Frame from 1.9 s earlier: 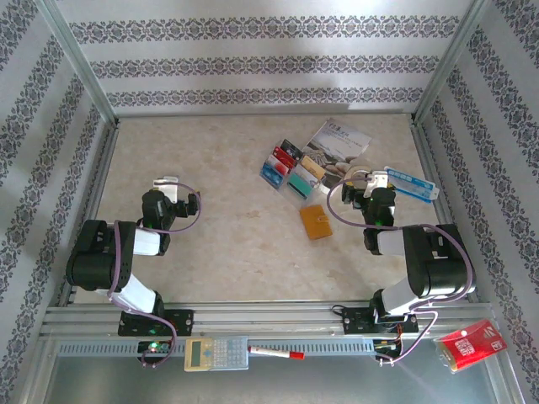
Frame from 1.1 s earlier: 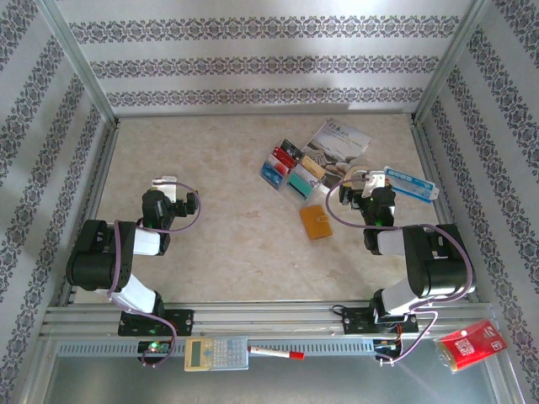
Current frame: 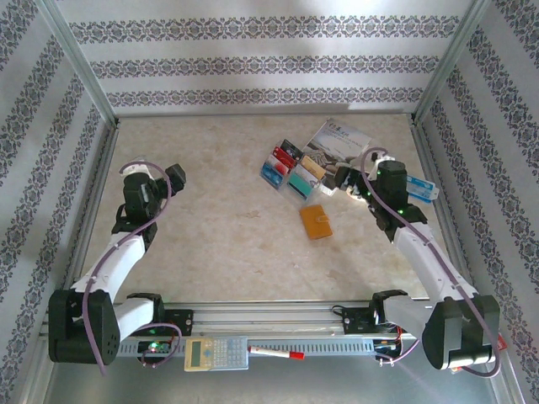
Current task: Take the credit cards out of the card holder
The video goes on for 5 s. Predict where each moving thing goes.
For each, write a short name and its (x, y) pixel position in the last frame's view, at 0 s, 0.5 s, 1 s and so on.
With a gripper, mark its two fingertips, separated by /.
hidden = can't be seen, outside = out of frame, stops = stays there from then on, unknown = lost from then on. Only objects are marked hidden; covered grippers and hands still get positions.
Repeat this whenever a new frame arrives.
orange card holder: (316, 221) (316, 221) (302, 226) (291, 222) (279, 219) (268, 215) stops
robot's left gripper: (148, 177)/(174, 165) (185, 186)/(205, 173) (200, 194)/(219, 180) (206, 201)/(224, 187) (234, 215)/(249, 204) (240, 221)/(252, 212) (248, 217)/(258, 210) (254, 214)/(262, 210) (260, 217)/(266, 214) (265, 214)/(266, 213) (265, 213)/(266, 213)
robot's right gripper: (340, 170)/(366, 178) (307, 212)/(329, 214) (285, 217)/(306, 220) (256, 204)/(275, 210) (279, 207)/(297, 212) (277, 219)/(290, 221) (276, 219)/(284, 221) (275, 215)/(280, 216) (276, 214)/(281, 215) (278, 212)/(284, 214) (268, 207)/(279, 208)

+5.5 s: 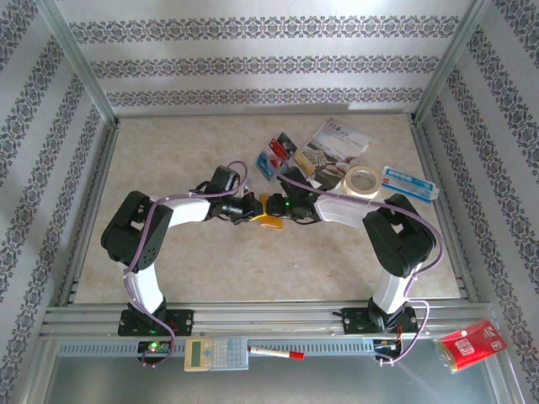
orange card holder: (271, 212) (271, 212) (269, 215) (266, 215) (257, 215) (249, 217) (253, 216) (258, 217) (261, 219) (260, 223) (259, 224)
robot's left gripper: (265, 213)/(265, 213) (265, 214)/(265, 214) (262, 216)/(263, 216) (255, 217)/(262, 214) (221, 203)/(236, 196) (196, 206)/(217, 192) (234, 208)/(246, 199) (266, 205)/(273, 202) (269, 214)/(272, 213) (268, 220)/(269, 220) (265, 222)/(268, 221)
robot's right gripper: (268, 209)/(278, 211) (272, 209)/(279, 210) (286, 211)/(292, 212) (282, 213)/(283, 214) (267, 202)/(268, 202) (251, 202)/(252, 202) (277, 202)/(278, 202) (288, 211)/(288, 211) (288, 204)/(292, 205) (277, 212)/(280, 213) (278, 218)/(280, 219)

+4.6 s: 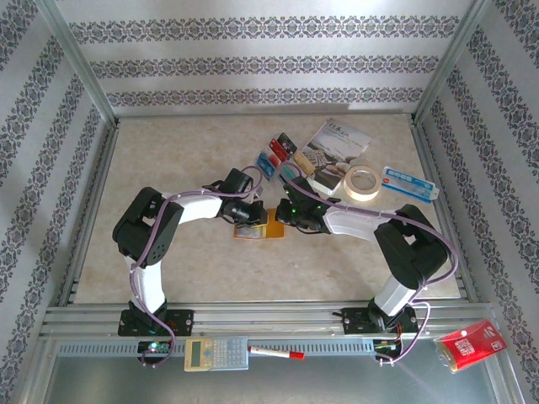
robot's left gripper: (267, 222)/(268, 222) (262, 221)/(266, 219) (237, 200)/(246, 194) (233, 207)/(241, 203) (239, 211)/(244, 207) (238, 216)/(244, 213) (232, 214)/(239, 210) (235, 217)/(240, 214) (242, 221)/(246, 218) (244, 219)/(247, 218) (246, 222)/(249, 220)
robot's right gripper: (277, 214)/(279, 214) (278, 219)/(280, 219) (279, 218)/(280, 219) (278, 218)/(280, 219) (276, 216)/(278, 217) (265, 211)/(270, 212) (249, 221)/(262, 222) (254, 228)/(263, 228) stops

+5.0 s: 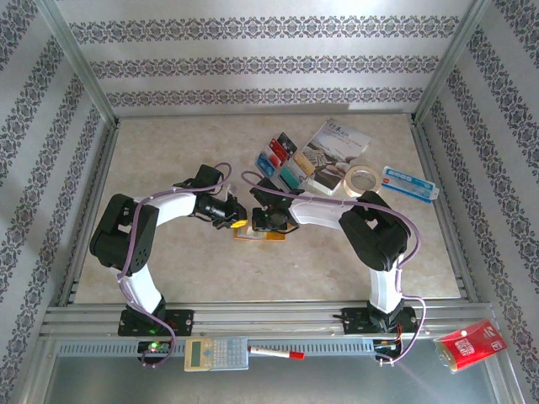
robot's left gripper: (246, 222)/(249, 220) (246, 222)/(249, 221) (247, 223)/(251, 221) (253, 220)/(257, 217) (268, 218)/(275, 215) (267, 213)/(275, 209) (244, 210)/(250, 206) (245, 213)/(249, 211) (244, 218)/(247, 217) stops
robot's right gripper: (256, 227)/(261, 227) (256, 227)/(261, 227) (259, 218)/(265, 219) (265, 219)/(270, 220) (285, 205)/(293, 208) (285, 205)/(293, 208) (260, 215)/(266, 216) (257, 220)/(260, 221) stops

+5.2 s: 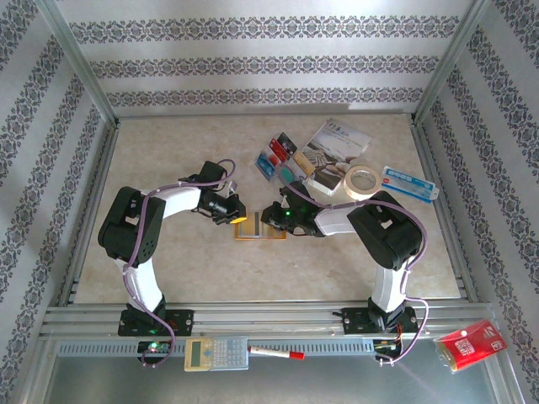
gold credit card: (251, 224) (251, 224) (251, 224) (251, 224) (252, 224) (254, 224) (254, 223) (254, 223) (259, 221) (259, 221) (265, 215)
robot's left gripper: (244, 218)/(246, 217) (244, 218)/(247, 217) (244, 218)/(247, 217) (244, 217)/(249, 215) (243, 219)/(247, 217) (243, 220)/(246, 219) (243, 221)/(246, 219) (242, 220)/(247, 218) (253, 216)/(257, 214) (251, 221)/(254, 220) (250, 220)/(254, 219)

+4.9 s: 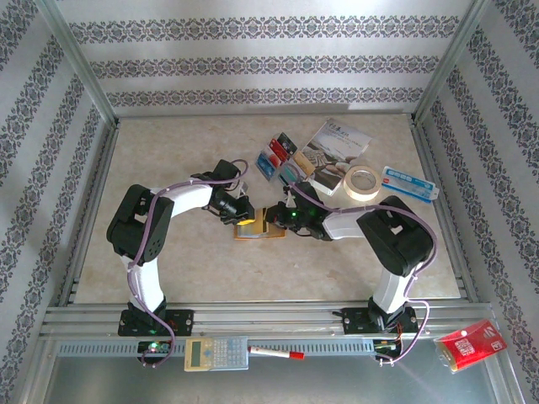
gold credit card: (259, 221) (291, 194) (312, 160) (310, 152) (303, 153) (303, 158) (303, 161) (304, 162) hidden (304, 162) (304, 162)
robot's left gripper: (250, 221)/(254, 220) (247, 198)/(257, 194) (206, 174)/(227, 163) (200, 169)/(223, 158) (198, 168)/(222, 158) (198, 168)/(222, 159) (198, 168)/(222, 159) (199, 169)/(222, 159) (198, 181)/(221, 170) (197, 182)/(219, 170) (199, 185)/(219, 173)
robot's right gripper: (264, 217)/(264, 217) (293, 191)/(293, 191) (319, 155)/(320, 155) (308, 139)/(309, 139) (304, 148)/(304, 148) (304, 150)/(305, 150) (304, 153)/(306, 152) (303, 145)/(310, 143) (275, 193)/(289, 191) (247, 221)/(261, 221) (251, 223)/(264, 222)

